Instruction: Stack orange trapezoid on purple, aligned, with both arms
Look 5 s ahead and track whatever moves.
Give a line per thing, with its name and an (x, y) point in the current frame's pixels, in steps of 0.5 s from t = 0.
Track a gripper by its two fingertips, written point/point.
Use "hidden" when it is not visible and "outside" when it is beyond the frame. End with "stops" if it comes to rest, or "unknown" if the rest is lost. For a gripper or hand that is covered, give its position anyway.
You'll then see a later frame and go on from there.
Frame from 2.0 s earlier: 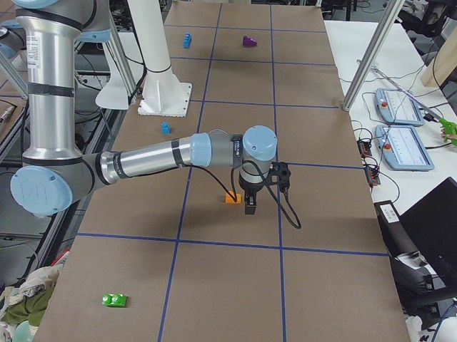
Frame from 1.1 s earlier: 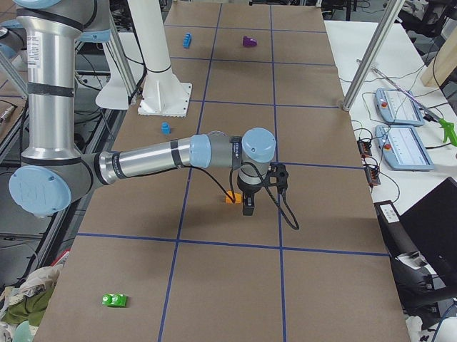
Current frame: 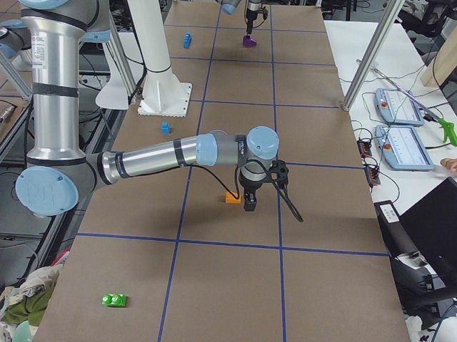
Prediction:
purple trapezoid block: (249, 42) (250, 43) (251, 50) (251, 62) (248, 79) (245, 96) (245, 98) (246, 100) stops
robot's left gripper: (245, 37)/(245, 43) (245, 42)/(245, 46) (247, 47)/(248, 49) (246, 63)/(245, 66) (239, 86)/(239, 89) (239, 96)/(239, 100) (241, 100)/(241, 104) (241, 101)/(241, 105) (242, 101)/(241, 105) (246, 93)/(246, 102) (248, 81)/(248, 90)
robot's right gripper: (245, 184)/(247, 207) (244, 184)/(246, 207) (245, 184)/(247, 207) (244, 184)/(247, 206) (244, 182)/(247, 205) (243, 182)/(247, 204) (243, 182)/(246, 204) (242, 180)/(246, 202) (242, 178)/(248, 199) (239, 176)/(243, 197) (238, 179)/(239, 199)

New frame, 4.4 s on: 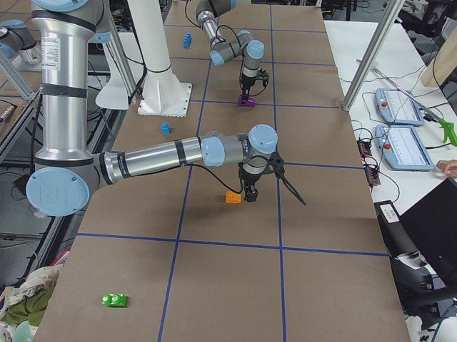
orange trapezoid block: (233, 197) (233, 197) (233, 197) (233, 198) (234, 198) (243, 172) (255, 128) (254, 112) (250, 104) (247, 95) (245, 93)
robot's left gripper: (243, 98)/(243, 104) (248, 82)/(248, 92) (248, 81)/(248, 90) (248, 81)/(249, 90) (249, 80)/(249, 89) (248, 66)/(248, 74) (243, 48)/(241, 56) stops
robot's right gripper: (240, 176)/(245, 197) (238, 177)/(240, 197) (236, 184)/(236, 202) (232, 189)/(233, 207) (230, 195)/(231, 203) (239, 171)/(239, 177) (254, 127)/(253, 133) (249, 97)/(249, 101) (242, 90)/(241, 94) stops

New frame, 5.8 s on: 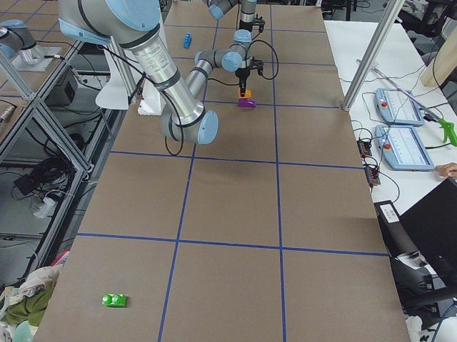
robot's left gripper: (242, 48)/(240, 55) (242, 48)/(241, 55) (242, 48)/(241, 55) (242, 48)/(241, 55) (242, 48)/(241, 55) (242, 48)/(241, 55) (242, 48)/(241, 55) (242, 48)/(241, 55) (243, 47)/(241, 55) (248, 38)/(246, 46) (254, 19)/(251, 26)
robot's right gripper: (242, 93)/(242, 97) (242, 94)/(242, 98) (242, 94)/(243, 98) (243, 95)/(243, 99) (243, 96)/(243, 100) (243, 97)/(243, 100) (243, 97)/(243, 101) (243, 95)/(243, 102) (246, 89)/(246, 100) (254, 99)/(253, 112) (261, 135)/(261, 151)

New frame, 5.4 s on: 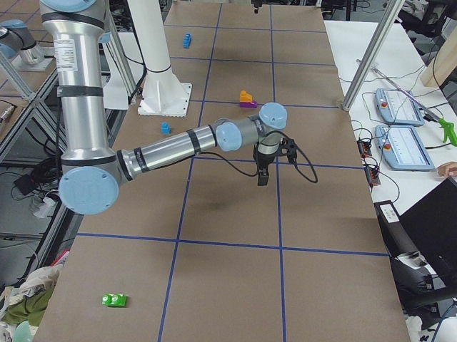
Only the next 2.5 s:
robot's left gripper: (258, 9)/(254, 15) (258, 3)/(255, 9) (258, 0)/(255, 6) (256, 1)/(254, 6) (255, 0)/(253, 6) outside/(251, 4)
robot's right gripper: (257, 170)/(259, 190) (241, 197)/(241, 220) (240, 197)/(239, 220) (242, 197)/(242, 220) (244, 196)/(242, 220) (244, 205)/(242, 228)

